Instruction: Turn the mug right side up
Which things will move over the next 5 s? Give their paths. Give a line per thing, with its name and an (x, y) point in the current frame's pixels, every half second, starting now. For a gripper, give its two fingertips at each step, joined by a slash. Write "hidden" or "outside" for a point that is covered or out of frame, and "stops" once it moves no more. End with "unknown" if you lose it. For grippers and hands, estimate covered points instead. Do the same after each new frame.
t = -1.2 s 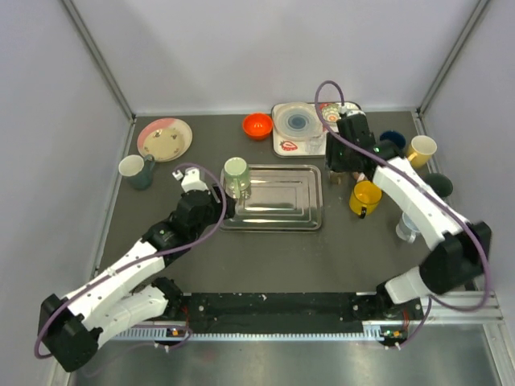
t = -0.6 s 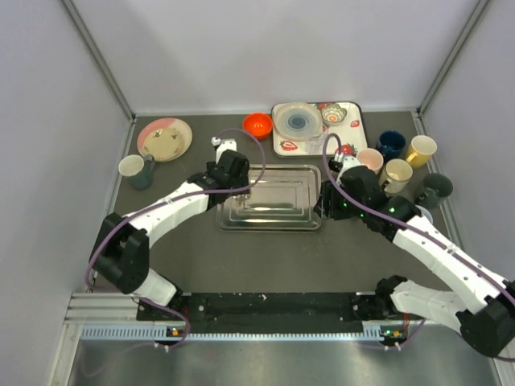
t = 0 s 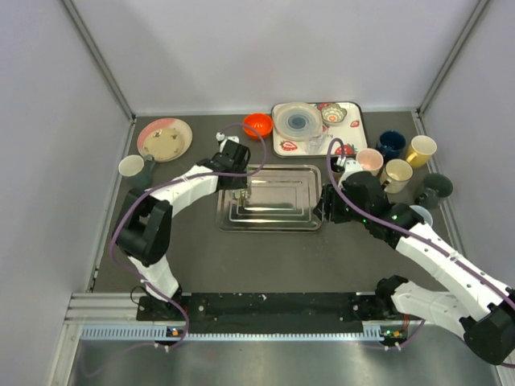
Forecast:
light green mug: (237, 176) (237, 176) (237, 176) (248, 164) (262, 173) (265, 168) (267, 170) (266, 167) (278, 169) (328, 194) (338, 220)
left gripper: (244, 191)/(235, 191) (242, 190)/(236, 190) (242, 190)/(236, 190) (247, 184)/(244, 179) (262, 191)/(259, 187) (265, 190)/(262, 186) (267, 191)/(264, 187) (266, 189)/(263, 185) (263, 192)/(259, 187) (253, 192)/(249, 188) (251, 205)/(247, 201)
right gripper: (318, 217)/(314, 210) (316, 217)/(312, 210) (316, 217)/(312, 210) (305, 216)/(301, 210) (279, 212)/(277, 208) (270, 206)/(269, 201) (262, 202)/(262, 197) (262, 200)/(262, 196) (276, 202)/(276, 198) (330, 224)/(329, 219) (341, 242)/(339, 238)

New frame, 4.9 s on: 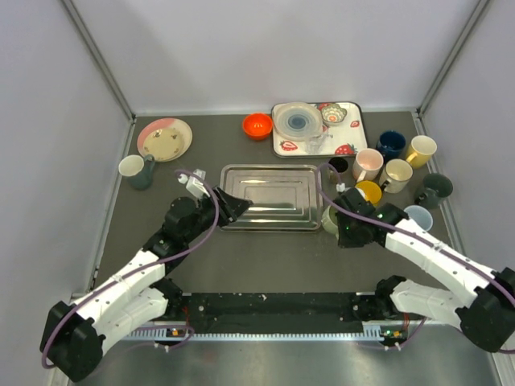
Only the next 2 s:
left gripper: (253, 204)/(249, 200) (246, 211)/(242, 207) (245, 212)/(241, 207) (240, 209)/(236, 205) (233, 210)/(235, 201)
right gripper: (340, 242)/(339, 237) (343, 242)/(338, 240) (340, 240)/(332, 236) (317, 213)/(311, 202) (287, 212)/(279, 197)

